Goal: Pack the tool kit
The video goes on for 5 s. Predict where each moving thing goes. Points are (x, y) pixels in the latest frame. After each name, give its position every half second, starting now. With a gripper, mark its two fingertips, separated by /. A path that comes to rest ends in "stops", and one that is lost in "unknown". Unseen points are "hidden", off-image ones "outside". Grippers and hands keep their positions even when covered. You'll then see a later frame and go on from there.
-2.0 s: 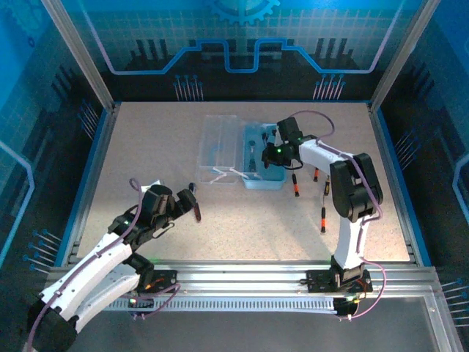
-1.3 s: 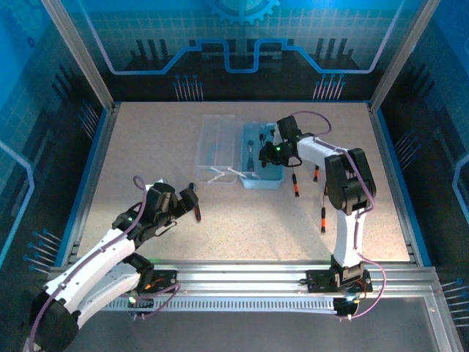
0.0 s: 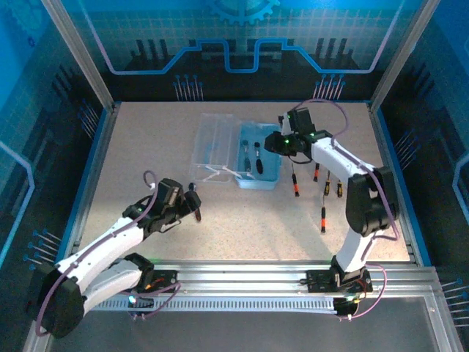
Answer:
red and black ratchet wrench: (195, 202) (195, 202) (195, 202) (195, 202) (195, 201) (194, 203) (192, 205) (193, 202) (198, 201) (204, 200) (210, 198)
robot's left gripper: (176, 210)/(195, 200) (184, 199)/(203, 193) (190, 192)/(198, 190) (191, 193)/(197, 191) (193, 194)/(195, 193) (191, 201)/(193, 200) (191, 196)/(193, 195) (193, 192)/(195, 191) (200, 189)/(202, 188) (202, 188)/(203, 187) (177, 180)/(197, 171)
robot's right gripper: (266, 146)/(270, 147) (283, 182)/(290, 182) (289, 194)/(299, 195) (288, 194)/(299, 196) (287, 194)/(298, 196) (279, 196)/(290, 197) (263, 198)/(274, 198) (219, 204)/(230, 201) (201, 211)/(211, 209) (202, 208)/(205, 207) (209, 211)/(212, 210)

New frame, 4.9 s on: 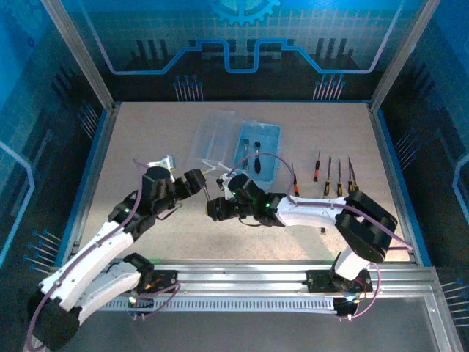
red and black ratchet wrench: (208, 199) (220, 197) (259, 153) (260, 153) (261, 152) (260, 154) stops
robot's left gripper: (185, 183)/(202, 175) (165, 204)/(185, 189) (175, 212)/(192, 196) (174, 210)/(190, 195) (172, 215)/(187, 200) (170, 216)/(186, 200) (169, 217)/(185, 201) (168, 218)/(184, 203) (180, 219)/(196, 205) (215, 214)/(232, 208) (214, 214)/(232, 208)
robot's right gripper: (207, 209)/(210, 209) (220, 208)/(223, 207) (255, 165)/(258, 165) (264, 155)/(267, 155) (261, 156)/(265, 157) (261, 161)/(265, 161) (257, 158)/(264, 159) (266, 145)/(270, 145) (311, 182)/(317, 183) (326, 185)/(333, 188) (326, 179)/(333, 182)

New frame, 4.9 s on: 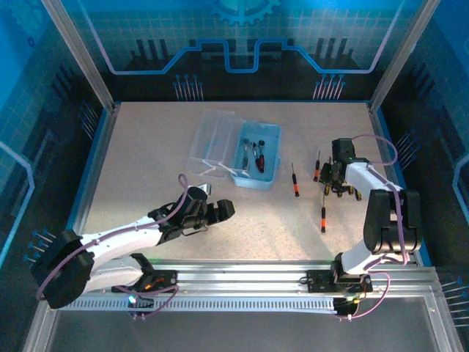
file with yellow and black handle: (328, 177) (328, 177) (328, 176) (309, 159) (268, 145) (239, 139) (233, 140) (226, 141) stops
robot's left gripper: (215, 214)/(232, 209) (215, 213)/(233, 207) (208, 210)/(227, 205) (192, 203)/(212, 196) (176, 210)/(197, 199) (173, 211)/(194, 201) (173, 212)/(194, 202) (174, 213)/(195, 203) (177, 213)/(197, 203) (205, 209)/(224, 202) (224, 208)/(242, 204)
robot's right gripper: (325, 180)/(332, 183) (324, 179)/(331, 182) (326, 182)/(328, 183) (325, 167)/(326, 168) (262, 151)/(264, 152) (237, 146)/(238, 147) (232, 146)/(234, 148) (229, 144)/(233, 148) (250, 139)/(255, 141) (334, 175)/(347, 183) (332, 187)/(344, 194)

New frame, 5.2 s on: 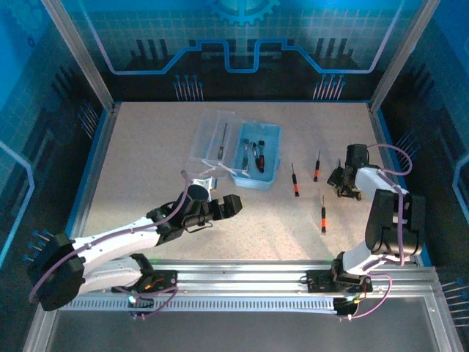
file with yellow and black handle: (339, 179) (339, 178) (336, 177) (330, 168) (297, 152) (262, 143) (238, 141) (233, 141) (232, 143) stops
robot's left gripper: (222, 206)/(241, 202) (220, 207)/(239, 203) (216, 205)/(235, 202) (207, 205)/(228, 200) (183, 208)/(203, 196) (165, 218)/(181, 201) (162, 221)/(178, 205) (162, 221)/(178, 205) (163, 219)/(179, 203) (165, 219)/(182, 203) (170, 216)/(187, 201)
robot's right gripper: (334, 182)/(346, 190) (330, 184)/(339, 189) (332, 186)/(335, 187) (330, 177)/(332, 178) (295, 165)/(297, 166) (243, 152)/(245, 153) (231, 150)/(232, 151) (229, 152)/(232, 154) (230, 151)/(234, 154) (232, 149)/(236, 152) (261, 147)/(268, 149)

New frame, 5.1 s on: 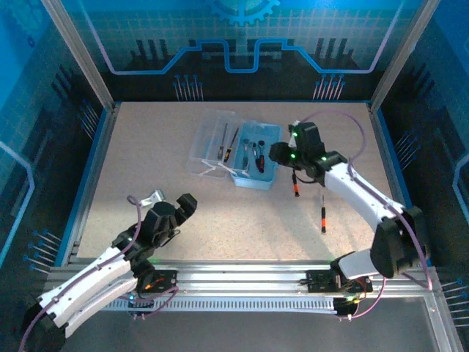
file with yellow and black handle: hidden hidden (350, 177) (350, 177) (350, 176) (349, 175) (349, 175) (350, 175) (350, 175) (347, 174) (340, 170)
robot's left gripper: (175, 213)/(191, 199) (213, 203)/(229, 192) (218, 200)/(235, 192) (216, 198)/(233, 191) (211, 200)/(228, 192) (208, 199)/(225, 192) stops
robot's right gripper: (272, 151)/(280, 154) (327, 176)/(341, 182) (347, 182)/(360, 189) (343, 178)/(354, 184) (339, 178)/(349, 183) (329, 178)/(338, 181) (338, 174)/(350, 178) (334, 176)/(344, 180) (339, 171)/(350, 177) (340, 177)/(350, 182) (336, 177)/(338, 178)

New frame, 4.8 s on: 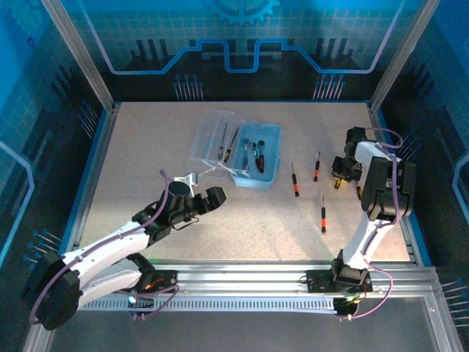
file with yellow and black handle: (343, 172) (333, 167) (307, 152) (281, 148) (255, 146) (238, 145) (234, 147) stops
robot's left gripper: (206, 201)/(224, 193) (202, 199)/(221, 192) (177, 200)/(196, 187) (170, 211)/(186, 194) (174, 211)/(189, 194) (176, 211)/(191, 194) (177, 209)/(192, 192) (184, 204)/(198, 188) (198, 201)/(211, 187) (216, 192)/(229, 180) (212, 193)/(226, 181)
robot's right gripper: (338, 178)/(341, 179) (328, 175)/(330, 176) (312, 158)/(314, 159) (244, 152)/(246, 152) (238, 150)/(240, 151) (236, 150)/(240, 152) (235, 149)/(240, 151) (243, 138)/(251, 140) (287, 165)/(300, 167) (346, 173)/(361, 184) (355, 183)/(367, 194)

